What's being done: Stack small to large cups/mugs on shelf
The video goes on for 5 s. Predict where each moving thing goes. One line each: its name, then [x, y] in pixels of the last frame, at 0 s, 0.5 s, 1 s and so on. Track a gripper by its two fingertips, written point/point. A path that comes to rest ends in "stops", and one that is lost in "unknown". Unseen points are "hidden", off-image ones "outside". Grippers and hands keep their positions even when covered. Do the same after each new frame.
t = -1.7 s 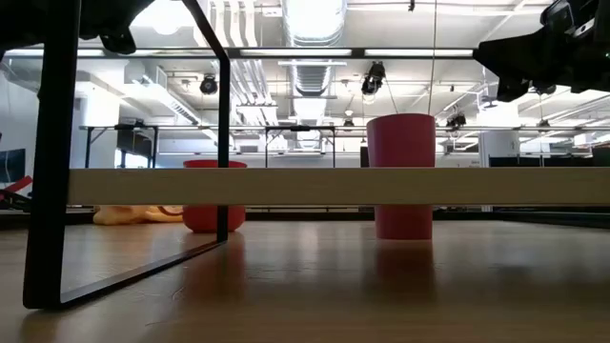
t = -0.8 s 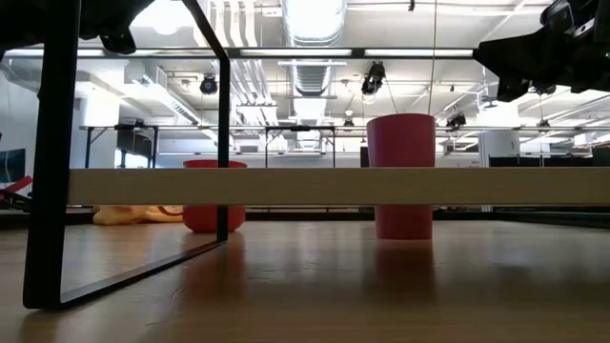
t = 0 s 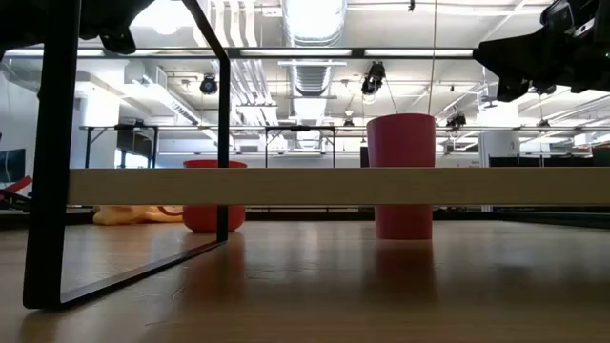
robot's left gripper: outside outside [165, 11]/[161, 4] outside outside outside outside outside outside outside outside
robot's right gripper: [478, 48]/[474, 52] [478, 48]/[474, 53] [479, 39]/[474, 46] outside/[463, 1] [431, 10]/[429, 16] [404, 15]/[404, 21] outside [384, 20]/[385, 26] [393, 81]/[394, 84] [438, 119]/[438, 121] [448, 114]/[446, 118]

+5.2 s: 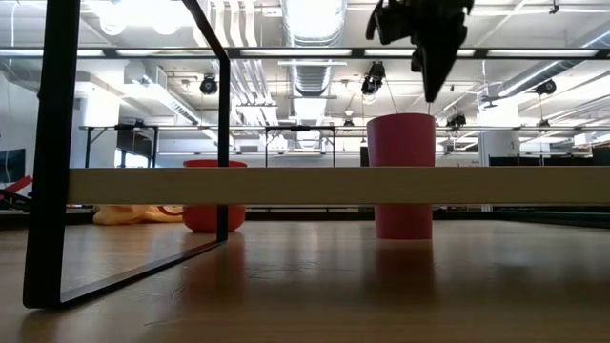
tall pink cup: [401, 176] [401, 176] [401, 176] [401, 176] [424, 175] [506, 161] [546, 131] [586, 100] [608, 81] stops
robot's right gripper: [429, 95]/[428, 100] [391, 85]/[394, 94] [401, 115]/[403, 120] [405, 123]/[407, 127] [414, 135]/[416, 138] [503, 114]/[503, 114] [540, 49]/[540, 49] [590, 35]/[590, 35] outside outside outside

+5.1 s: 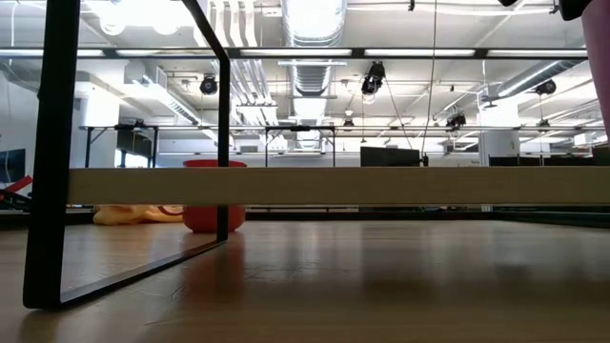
faceted copper-colored tumbler: hidden hidden hidden hidden hidden hidden hidden hidden [0, 69] [53, 27] [181, 0]
robot's left gripper: outside outside outside outside [8, 31]/outside outside outside outside outside outside outside
robot's right gripper: outside outside outside/[480, 6] [437, 24]/[439, 30] [426, 36]/[427, 40] [422, 40]/[423, 44] [416, 42]/[417, 45] [416, 42]/[417, 45] [410, 40]/[411, 43] stops

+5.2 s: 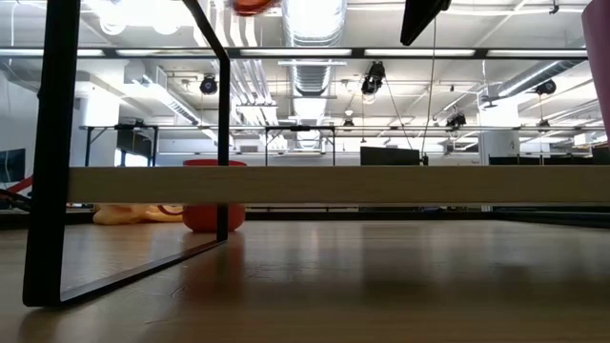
faceted copper-colored tumbler: [243, 0] [315, 14] [358, 41] [388, 48] [402, 35] [399, 75] [405, 72] [418, 69] [431, 69] [440, 69] [441, 69]
robot's left gripper: outside outside [346, 27]/[346, 27] [363, 31]/[363, 31] [362, 13]/[362, 13] [356, 57]/[356, 57] [361, 61]/[361, 61] [365, 58]/[368, 53] [398, 43]/[402, 35] [428, 32]/[433, 24] outside
robot's right gripper: [405, 44]/[407, 46] [406, 47]/[408, 48] [418, 37]/[421, 38] stops

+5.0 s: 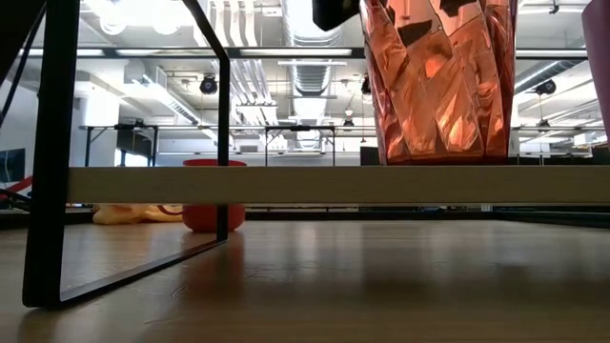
faceted copper-colored tumbler: [441, 69] [441, 69] [441, 69] [441, 69] [454, 70] [462, 72] [471, 74] stops
robot's left gripper: outside outside [472, 5]/[472, 5] [476, 16]/[476, 16] [479, 23]/[479, 23] [480, 28]/[480, 28] [477, 33]/[477, 33] outside [307, 27]/[307, 27] [258, 104]/[260, 102] [246, 145]/[250, 143]

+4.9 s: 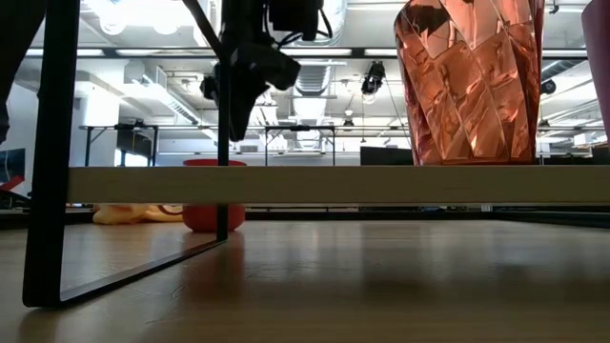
faceted copper-colored tumbler: [471, 74] [471, 74] [471, 74] [471, 74] [471, 74] [471, 74] [471, 74] [471, 74] [458, 75] [447, 73] [447, 73]
red mug: [213, 195] [213, 195] [213, 195] [213, 195] [219, 194] [248, 169] [273, 110] [290, 74] [293, 96] [288, 83] [287, 86]
wooden shelf with black metal frame: [338, 179] [338, 179] [338, 179] [338, 179] [338, 179] [338, 179] [338, 179] [337, 179] [324, 180] [312, 179] [312, 179]
robot's left gripper: [241, 142]/[245, 141] [247, 150]/[252, 149] [242, 161]/[246, 160] [240, 166]/[245, 164] [239, 171]/[240, 170] [259, 145]/[259, 145] [258, 76]/[258, 76] [250, 28]/[250, 28] [245, 66]/[245, 66] [239, 31]/[239, 31] [231, 48]/[231, 48]
robot's right gripper: [413, 35]/[416, 38] [413, 36]/[416, 38] [413, 37]/[417, 40] [419, 53]/[422, 55] [421, 60]/[424, 61] [421, 60]/[424, 61] [421, 60]/[424, 61] [415, 58]/[418, 60] [411, 56]/[414, 58] [413, 64]/[417, 66] [411, 64]/[415, 66]

